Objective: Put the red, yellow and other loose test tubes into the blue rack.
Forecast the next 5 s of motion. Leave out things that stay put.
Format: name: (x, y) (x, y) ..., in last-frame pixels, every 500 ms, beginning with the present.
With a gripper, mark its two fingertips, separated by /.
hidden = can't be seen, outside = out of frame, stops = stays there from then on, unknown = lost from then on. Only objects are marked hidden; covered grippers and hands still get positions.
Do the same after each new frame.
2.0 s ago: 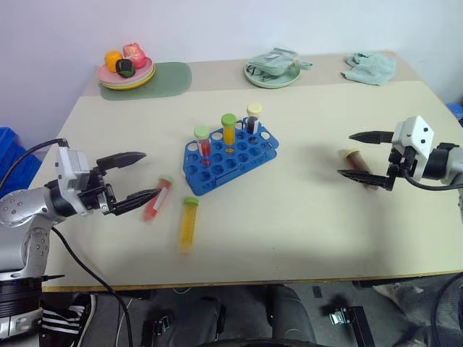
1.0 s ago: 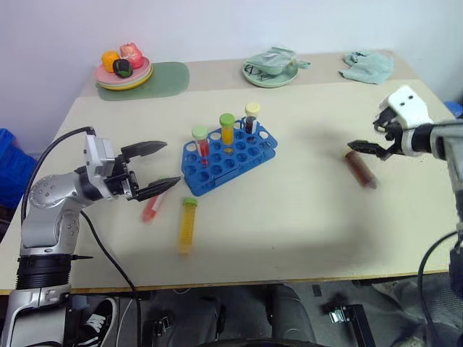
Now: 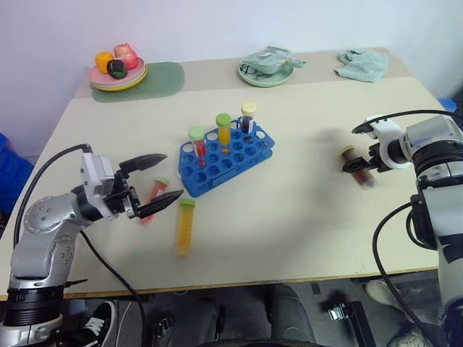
brown test tube with cream cap: (357, 167) (352, 156) (320, 117) (291, 119) (261, 122) (243, 124) (245, 128) (246, 138) (250, 139) (260, 139) (265, 140)
yellow test tube with green cap: (184, 227) (184, 227) (184, 227) (180, 229) (177, 231) (174, 232) (174, 232) (174, 232) (176, 231) (182, 228) (184, 227)
red test tube with pale green cap: (153, 201) (153, 201) (152, 201) (148, 204) (143, 206) (140, 208) (139, 208) (139, 208) (142, 207) (150, 203) (153, 201)
left gripper: (167, 156)/(184, 191) (165, 157)/(183, 191) (161, 153)/(177, 187) (157, 153)/(173, 187) (153, 153)/(169, 187) (152, 150)/(168, 185) (153, 148)/(170, 183) (152, 150)/(168, 185) (150, 153)/(168, 186) (147, 163)/(171, 188) (145, 175)/(176, 189)
right gripper: (370, 150)/(342, 169) (357, 146)/(340, 156) (326, 110)/(309, 120) (296, 112)/(281, 122) (266, 114)/(252, 124) (248, 117)/(235, 126) (251, 116)/(235, 123) (256, 110)/(233, 124) (266, 116)/(247, 139) (300, 147)/(294, 180) (308, 157)/(309, 194)

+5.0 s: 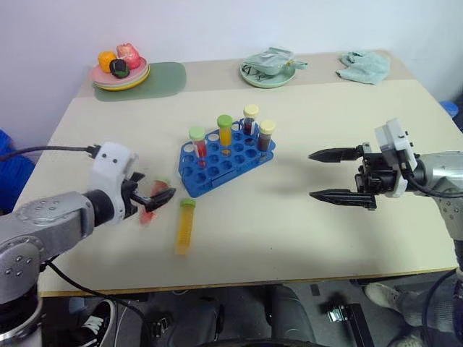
yellow test tube with green cap: (184, 227) (184, 227) (184, 227) (182, 227) (177, 227) (172, 226) (179, 201) (195, 160) (226, 139) (240, 134) (248, 143)
left gripper: (145, 175)/(176, 189) (145, 189)/(178, 198) (152, 202)/(185, 209) (156, 208)/(187, 214) (159, 215)/(183, 219) (163, 222)/(180, 223) (173, 197)/(189, 200) (192, 153)/(206, 161) (222, 133)/(236, 143) (238, 126)/(250, 138) (245, 134)/(256, 146)
right gripper: (308, 157)/(309, 194) (304, 155)/(304, 191) (300, 155)/(299, 191) (296, 155)/(295, 191) (296, 154)/(294, 190) (296, 153)/(293, 189) (297, 150)/(293, 185) (300, 145)/(292, 179) (302, 138)/(292, 171) (306, 136)/(294, 168) (312, 136)/(299, 168)

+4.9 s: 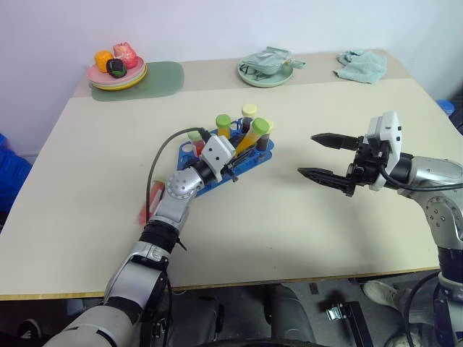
yellow test tube with green cap: (247, 142) (249, 143) (245, 145) (240, 153) (241, 154) (241, 154) (239, 154) (237, 154) (231, 154) stops
left gripper: (245, 134)/(255, 147) (247, 135)/(259, 145) (240, 136)/(256, 147) (231, 134)/(257, 155) (222, 132)/(247, 158) (198, 121)/(226, 149) (159, 129)/(191, 144) (142, 146)/(171, 154) (126, 184)/(149, 192) (132, 187)/(152, 198) (146, 188)/(163, 201)
right gripper: (310, 137)/(297, 169) (316, 133)/(302, 166) (317, 131)/(302, 164) (316, 128)/(301, 161) (314, 126)/(299, 159) (309, 124)/(295, 157) (308, 125)/(295, 158) (305, 124)/(292, 157) (303, 125)/(291, 159) stops

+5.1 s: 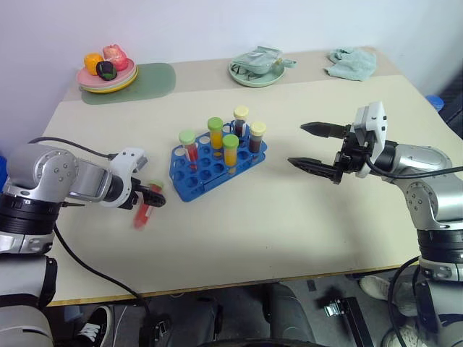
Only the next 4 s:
red test tube with pale green cap: (148, 205) (157, 184) (169, 159) (191, 142) (203, 149) (215, 155) (211, 160) (209, 162) (208, 169)
left gripper: (148, 189)/(166, 202) (155, 172)/(171, 181) (165, 148)/(182, 156) (184, 132)/(202, 140) (197, 139)/(214, 147) (211, 146)/(226, 155) (207, 151)/(222, 160) (202, 149)/(221, 159) (199, 142)/(226, 164)
right gripper: (300, 127)/(287, 159) (301, 126)/(288, 158) (302, 125)/(289, 158) (303, 123)/(290, 155) (309, 122)/(295, 154) (314, 121)/(300, 153) stops

